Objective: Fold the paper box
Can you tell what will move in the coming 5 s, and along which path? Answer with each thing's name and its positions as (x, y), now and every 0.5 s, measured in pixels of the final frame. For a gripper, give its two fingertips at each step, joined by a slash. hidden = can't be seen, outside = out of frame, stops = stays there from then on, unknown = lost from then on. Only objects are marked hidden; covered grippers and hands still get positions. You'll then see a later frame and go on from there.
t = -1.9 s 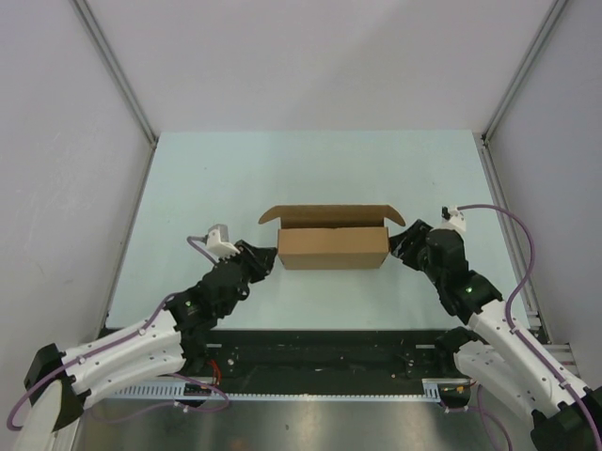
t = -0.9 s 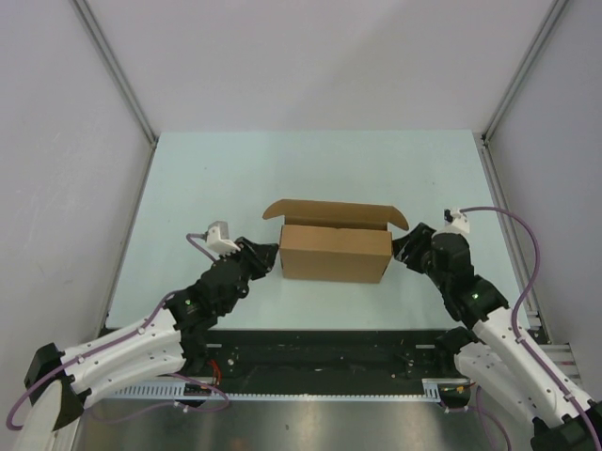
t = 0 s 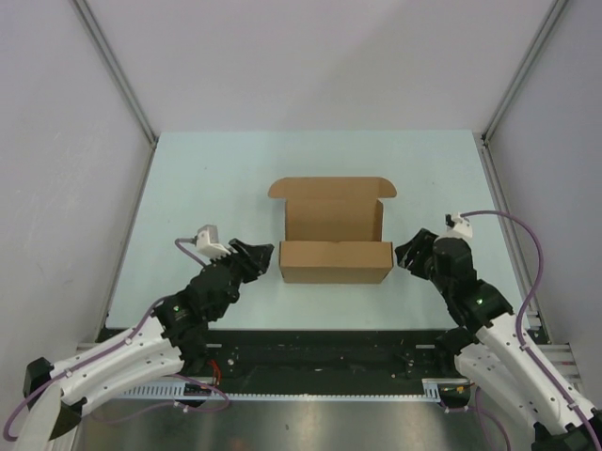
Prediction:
brown cardboard box: (335, 230) (334, 235) (334, 238) (333, 239) (333, 260) (333, 265) stops
robot's left gripper: (259, 250)/(270, 245) (253, 248)/(266, 243) (250, 228)/(263, 221) (250, 240)/(262, 234) (248, 245)/(260, 239) (251, 256)/(263, 250) (252, 263)/(264, 257) (241, 247)/(259, 235) (258, 240)/(272, 233) (260, 240)/(277, 232) (274, 239)/(276, 238)
robot's right gripper: (397, 249)/(413, 255) (400, 246)/(416, 253) (370, 212)/(388, 216) (338, 239)/(354, 235) (343, 292)/(358, 285) (346, 303)/(362, 296) (350, 290)/(366, 285) (342, 283)/(357, 278) stops

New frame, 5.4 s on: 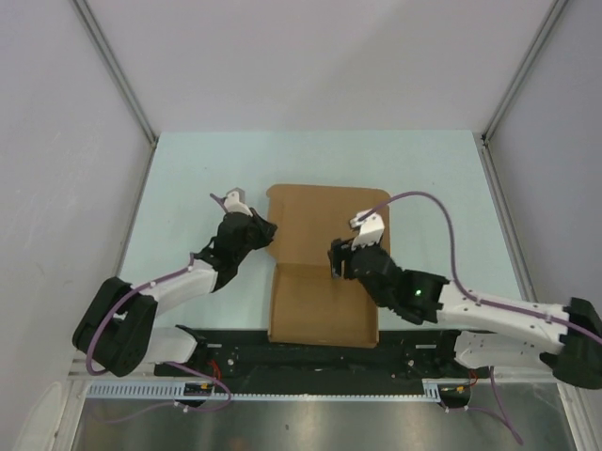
brown cardboard box: (326, 264) (326, 238) (326, 231) (325, 228) (325, 226) (323, 226) (323, 227) (325, 231) (327, 232) stops
robot's left gripper: (274, 225)/(274, 225) (269, 205)/(269, 205) (275, 196)/(275, 196) (277, 191)/(277, 191) (270, 188)/(271, 188) (247, 186)/(261, 178) (263, 182)/(274, 177) (270, 185)/(270, 185) (274, 190)/(274, 190) stops
robot's right gripper: (331, 251)/(354, 245) (384, 202)/(413, 207) (374, 192)/(399, 198) (382, 190)/(387, 191) (379, 190)/(379, 190) (378, 189)/(378, 189) (378, 191)/(378, 191) (377, 191)/(377, 191) (370, 194)/(381, 196) (383, 183)/(395, 185) (378, 186)/(384, 188)

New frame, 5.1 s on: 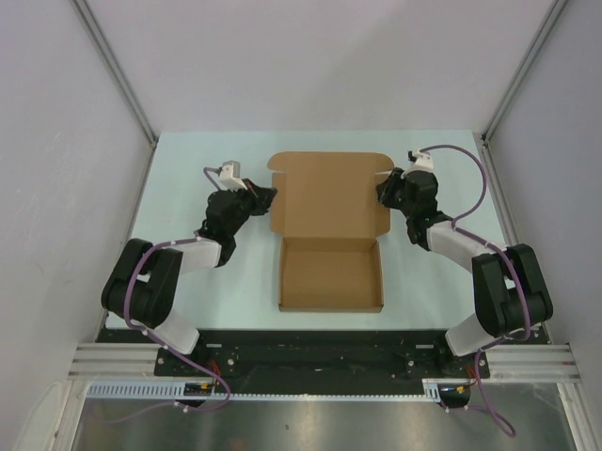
brown cardboard box: (330, 228) (330, 229) (329, 229) (325, 231) (325, 245) (324, 259) (325, 263) (326, 248) (317, 225) (312, 234) (310, 244)
robot's left gripper: (275, 189)/(275, 189) (269, 191)/(277, 189) (272, 185)/(279, 183) (275, 186)/(275, 186) (282, 193)/(282, 193) (279, 206)/(279, 206) (281, 224)/(281, 224) (289, 196)/(289, 196) (281, 181)/(281, 181) (273, 190)/(273, 190) (271, 198)/(271, 198)
robot's right gripper: (379, 186)/(384, 187) (381, 187)/(381, 187) (380, 187)/(380, 187) (376, 187)/(376, 187) (375, 195)/(375, 195) (374, 206)/(374, 206) (374, 233)/(374, 233) (380, 206)/(380, 206) (365, 191)/(365, 191) (359, 196)/(359, 196) (361, 208)/(361, 208)

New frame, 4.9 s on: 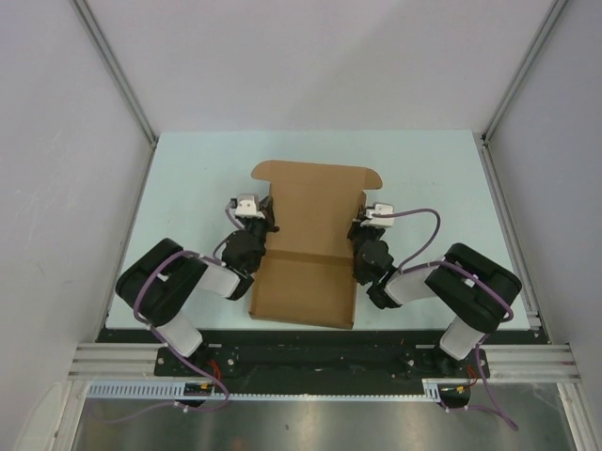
brown cardboard box: (310, 242) (312, 248) (313, 242) (314, 227) (316, 215) (321, 216) (326, 225) (331, 236) (332, 238) (331, 243) (327, 247)
robot's left gripper: (272, 197)/(272, 197) (269, 204)/(269, 204) (270, 201)/(270, 201) (285, 159)/(285, 159) (285, 170)/(285, 170) (291, 170)/(291, 170) (291, 177)/(291, 177) (300, 182)/(300, 182) (300, 183)/(300, 183) (294, 190)/(294, 190) (286, 192)/(287, 193)
robot's right gripper: (361, 207)/(361, 207) (363, 215)/(363, 215) (367, 211)/(367, 211) (380, 169)/(380, 169) (364, 186)/(364, 186) (361, 189)/(374, 188) (356, 189)/(379, 187) (371, 169)/(400, 169) (413, 158)/(439, 164) (408, 165)/(434, 173) (395, 193)/(421, 201)

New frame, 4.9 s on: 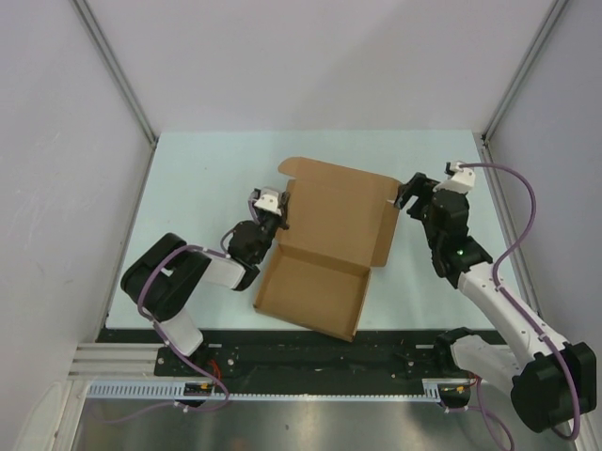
brown cardboard box: (327, 246) (325, 250) (322, 254) (327, 241) (330, 234) (333, 226) (333, 224) (330, 223) (333, 224) (329, 225) (329, 233)
robot's left gripper: (287, 192)/(288, 192) (280, 195)/(281, 195) (274, 197)/(278, 198) (244, 166)/(265, 165) (261, 179)/(281, 180) (282, 182)/(287, 182) (292, 184)/(293, 184) (280, 183)/(287, 184) (285, 192)/(285, 192) (290, 201)/(290, 201) (289, 213)/(289, 213)
robot's right gripper: (401, 187)/(427, 195) (374, 215)/(397, 220) (379, 229)/(379, 229) (387, 212)/(387, 212) (394, 202)/(394, 202) (390, 199)/(390, 199) (386, 197)/(386, 197) (386, 195)/(386, 195) (385, 202)/(385, 202) (377, 208)/(377, 208) (377, 222)/(377, 222)

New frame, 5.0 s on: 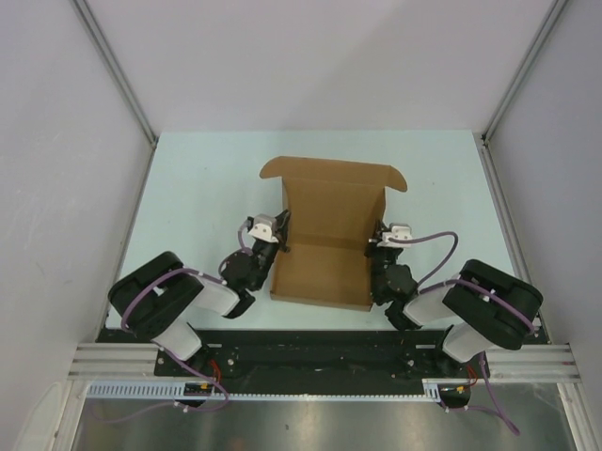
brown cardboard box: (329, 230) (324, 263) (321, 262) (318, 261) (315, 261) (314, 263) (315, 264) (315, 264) (315, 266) (316, 268) (317, 270)
robot's left gripper: (289, 212)/(289, 212) (287, 247)/(287, 247) (284, 252)/(284, 252) (281, 250)/(281, 250) (281, 250)/(281, 250) (281, 249)/(281, 249) (282, 251)/(283, 251) (279, 250)/(289, 254) (269, 260)/(280, 264) (258, 255)/(271, 257) (270, 253)/(279, 254)
robot's right gripper: (377, 221)/(377, 221) (370, 244)/(370, 244) (353, 251)/(374, 248) (349, 260)/(380, 255) (337, 283)/(369, 268) (337, 262)/(372, 243) (356, 187)/(356, 187) (334, 209)/(334, 209) (334, 223)/(334, 223) (331, 263)/(331, 263) (333, 266)/(333, 266)

